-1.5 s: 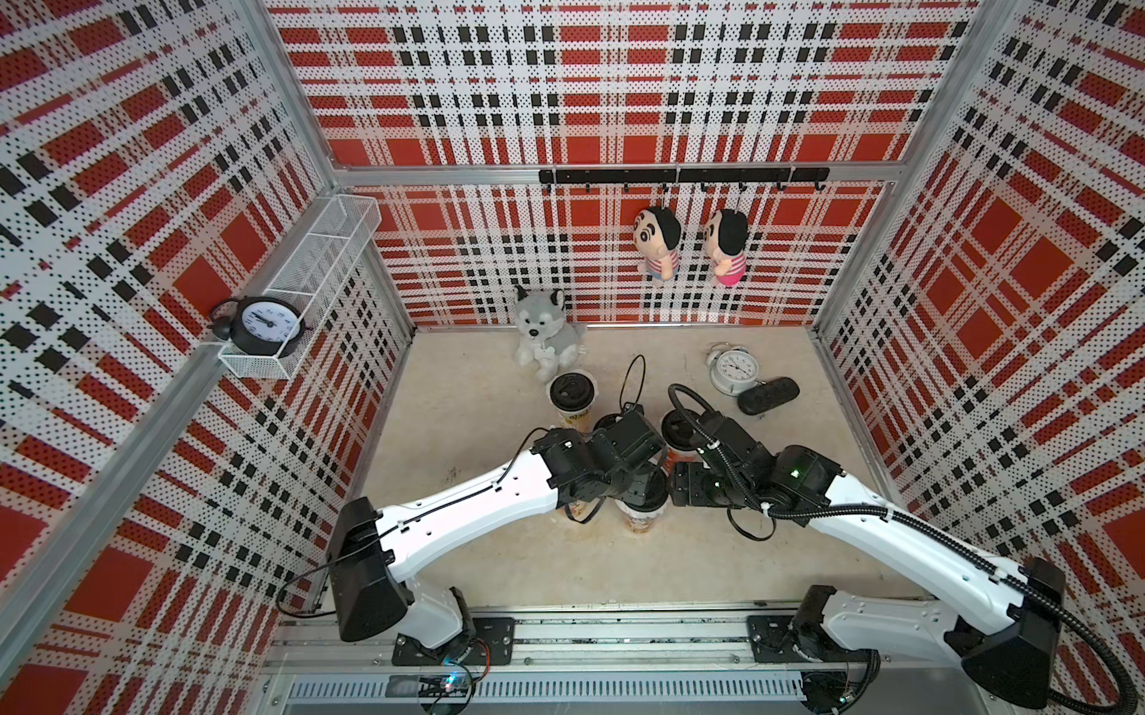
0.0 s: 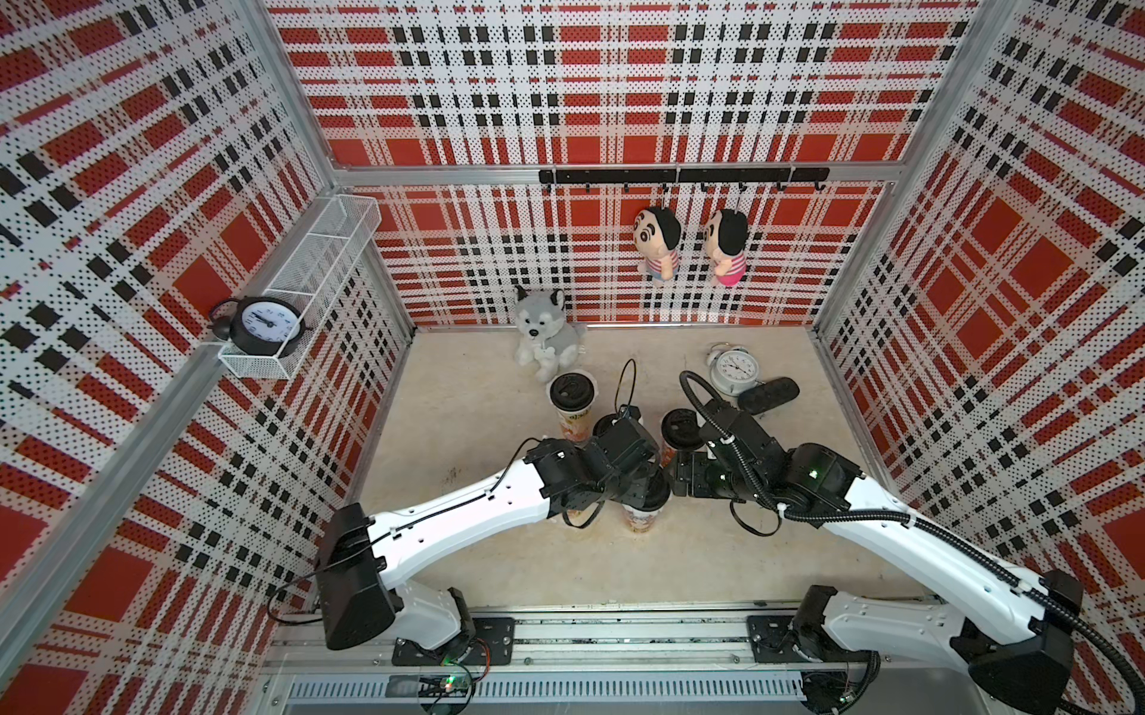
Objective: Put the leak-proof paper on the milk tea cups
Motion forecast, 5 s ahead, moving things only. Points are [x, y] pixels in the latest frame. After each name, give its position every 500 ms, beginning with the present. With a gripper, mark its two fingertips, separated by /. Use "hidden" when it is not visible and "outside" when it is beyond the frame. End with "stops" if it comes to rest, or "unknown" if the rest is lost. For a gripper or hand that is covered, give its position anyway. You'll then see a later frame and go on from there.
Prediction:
robot's left gripper: [623, 476]/[647, 483] [622, 476]/[646, 483] [621, 475]/[646, 482] [611, 469]/[628, 472] [605, 474]/[621, 477] [608, 480]/[625, 482] [609, 483]/[626, 486] [607, 479]/[626, 482] [618, 451]/[638, 456] [610, 439]/[630, 442] [560, 413]/[579, 412]
robot's right gripper: [665, 473]/[702, 475] [648, 478]/[685, 479] [648, 477]/[685, 478] [649, 477]/[686, 479] [649, 477]/[686, 479] [648, 477]/[685, 479] [646, 477]/[682, 479] [647, 477]/[683, 479] [646, 477]/[682, 479] [651, 479]/[688, 478] [654, 451]/[693, 451]

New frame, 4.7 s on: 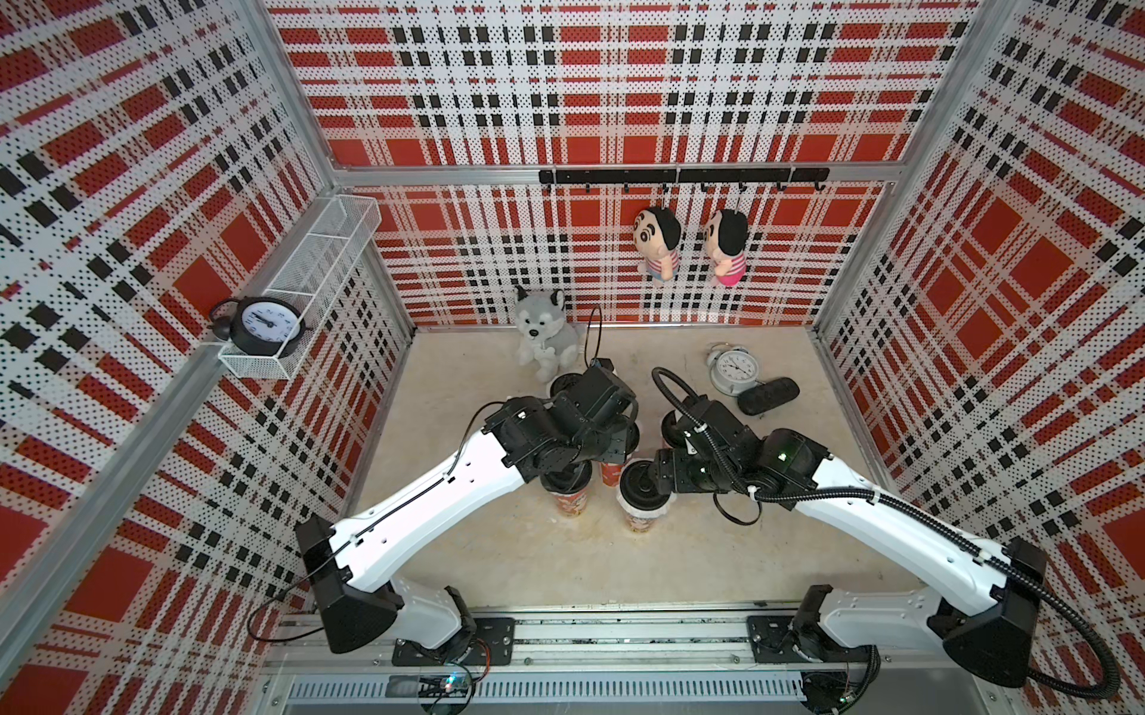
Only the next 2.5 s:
robot's left gripper: [604, 433]/[624, 435] [536, 406]/[556, 403] [519, 407]/[539, 403] [424, 448]/[467, 427] [417, 457]/[462, 437] [427, 422]/[472, 408]
robot's right gripper: [650, 473]/[688, 472] [660, 446]/[700, 446] [678, 456]/[716, 459] [763, 442]/[813, 453] [754, 445]/[800, 451] [756, 406]/[802, 411]

